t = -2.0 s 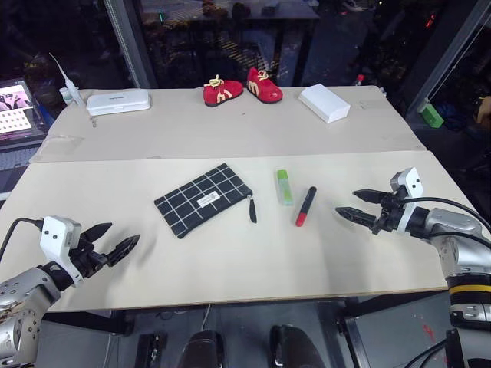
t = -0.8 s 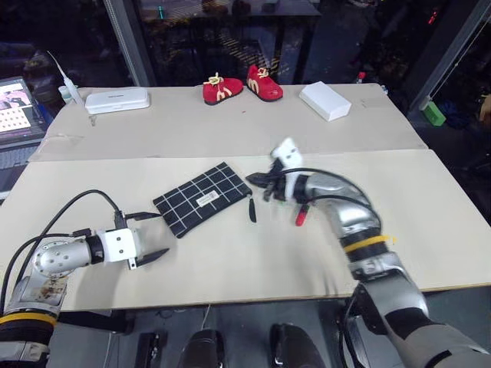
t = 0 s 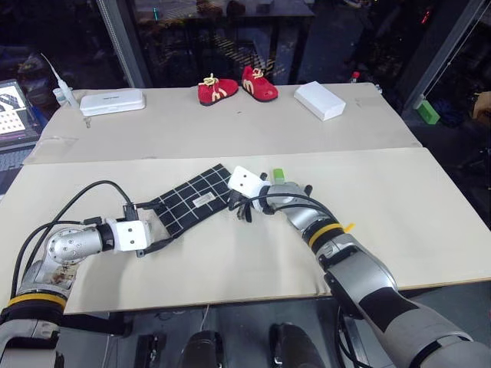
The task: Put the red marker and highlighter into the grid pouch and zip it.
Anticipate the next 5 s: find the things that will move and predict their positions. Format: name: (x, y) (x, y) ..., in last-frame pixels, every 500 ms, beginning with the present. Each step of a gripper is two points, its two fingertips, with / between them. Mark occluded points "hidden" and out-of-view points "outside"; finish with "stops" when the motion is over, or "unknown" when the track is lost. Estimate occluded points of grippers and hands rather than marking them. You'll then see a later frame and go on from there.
black grid pouch: (203, 200) (203, 200) (202, 197) (205, 192) (217, 189) (223, 186) (222, 185) (222, 187) (223, 190) (218, 200) (229, 180)
left gripper: (165, 204)/(174, 238) (187, 198)/(195, 229) (187, 210)/(190, 223) (191, 213)/(192, 216) (196, 203)/(197, 207) (200, 195)/(202, 200) (199, 195)/(201, 199) (199, 194)/(201, 199) (199, 194)/(201, 199) (199, 194)/(201, 199) (203, 189)/(204, 194)
right gripper: (232, 196)/(229, 205) (234, 195)/(232, 205) (235, 192)/(233, 199) (232, 180)/(225, 189) (255, 173)/(245, 182) (271, 168)/(259, 176) (275, 176)/(262, 184) (263, 182)/(255, 187) (252, 187)/(247, 190) (224, 212)/(222, 215) (192, 206)/(190, 209)

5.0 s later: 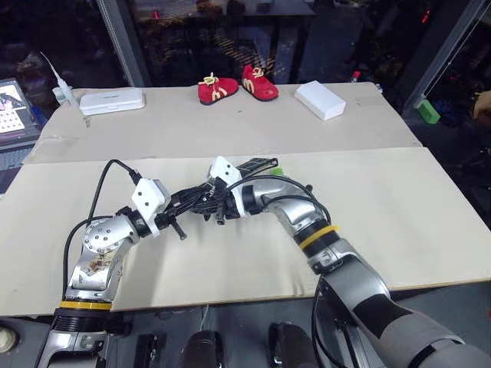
black grid pouch: (229, 180) (222, 179) (224, 184) (225, 185) (226, 187) (226, 187) (226, 186) (228, 187) (229, 189) (229, 190) (226, 188)
red and black marker: (305, 206) (305, 206) (305, 206) (301, 205) (296, 203) (299, 194) (318, 153) (275, 179) (262, 186) (237, 193) (229, 186)
green highlighter: (283, 187) (283, 187) (283, 187) (283, 187) (282, 188) (276, 189) (264, 190) (264, 190) (264, 190) hidden (264, 190)
left gripper: (203, 189)/(204, 194) (203, 194)/(205, 199) (200, 195)/(202, 199) (199, 194)/(200, 199) (200, 194)/(202, 199) (199, 194)/(201, 198) (199, 193)/(201, 198) (200, 194)/(202, 199) (203, 199)/(204, 203) stops
right gripper: (192, 206)/(190, 209) (207, 195)/(201, 210) (273, 193)/(268, 199) (298, 201)/(292, 203) (295, 205)/(288, 207) (301, 201)/(296, 204) (324, 162)/(317, 165) (281, 173)/(279, 184) (268, 178)/(267, 189) (245, 177)/(243, 192) (284, 127)/(270, 159)

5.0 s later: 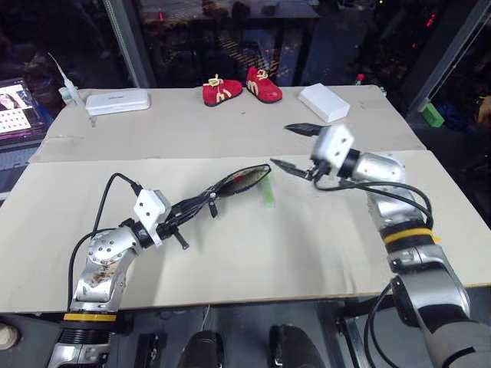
black grid pouch: (226, 188) (215, 182) (221, 183) (222, 180) (225, 189) (232, 193) (231, 193) (231, 191) (234, 189) stops
green highlighter: (264, 190) (264, 190) (264, 190) (293, 165) (273, 171) (269, 194) (252, 192) (245, 192) (241, 189) hidden hidden
left gripper: (203, 199)/(205, 203) (189, 188)/(191, 192) (193, 186)/(195, 190) (193, 184)/(195, 189) (201, 191)/(203, 195) (207, 198)/(209, 202) (209, 198)/(211, 202) (209, 197)/(212, 202) (209, 197)/(212, 202) (213, 195)/(215, 199) (213, 194)/(216, 199)
right gripper: (284, 127)/(270, 159) (282, 191)/(262, 202) (267, 194)/(250, 205) (303, 175)/(294, 180) (295, 167)/(291, 182) (287, 182)/(288, 197) (254, 181)/(258, 195) (266, 198)/(268, 216) (285, 217)/(282, 238) (219, 197)/(210, 218) (216, 199)/(215, 202)

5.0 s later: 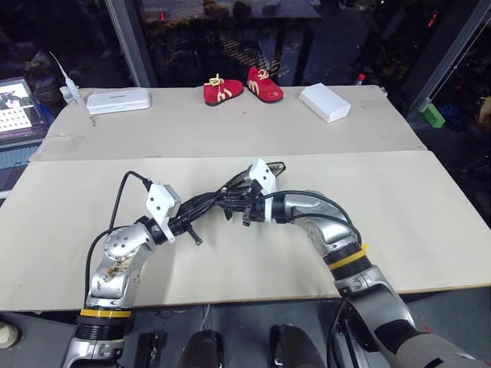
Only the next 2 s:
black grid pouch: (237, 188) (243, 196) (240, 193) (241, 194) (257, 215)
left gripper: (213, 194)/(216, 199) (216, 200)/(218, 205) (216, 199)/(217, 203) (216, 199)/(217, 204) (220, 212)/(223, 225)
right gripper: (216, 199)/(215, 202) (272, 192)/(271, 195) (295, 178)/(293, 182) (321, 191)/(314, 203) (331, 215)/(325, 230)

